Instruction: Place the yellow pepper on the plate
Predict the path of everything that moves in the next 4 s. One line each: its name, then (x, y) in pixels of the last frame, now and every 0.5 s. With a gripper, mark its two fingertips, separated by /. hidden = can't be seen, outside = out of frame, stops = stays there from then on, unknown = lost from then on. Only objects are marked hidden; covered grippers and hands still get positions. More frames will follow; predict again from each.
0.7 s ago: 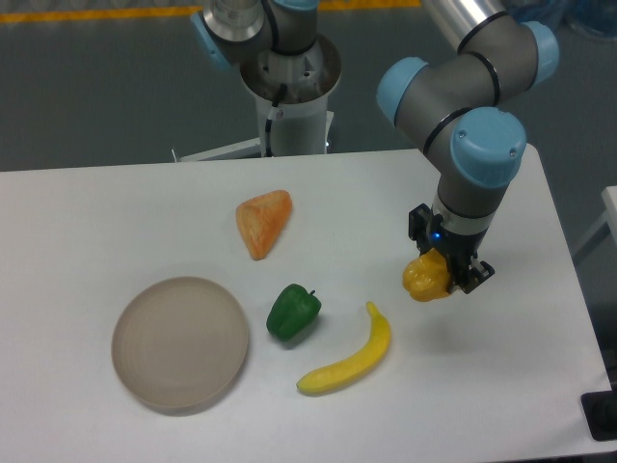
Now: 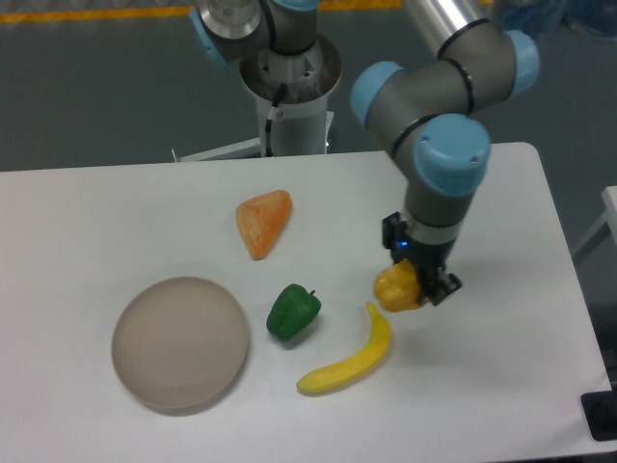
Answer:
yellow bell pepper: (400, 287) (325, 297) (262, 309) (211, 323) (177, 332) stops
gripper: (416, 295)/(403, 279) (341, 307)/(330, 290) (260, 315)/(250, 299) (203, 334)/(194, 316) (188, 340)/(177, 317) (190, 349)/(167, 304) (253, 334)/(221, 292) (408, 310)/(369, 269) (448, 295)/(413, 252)

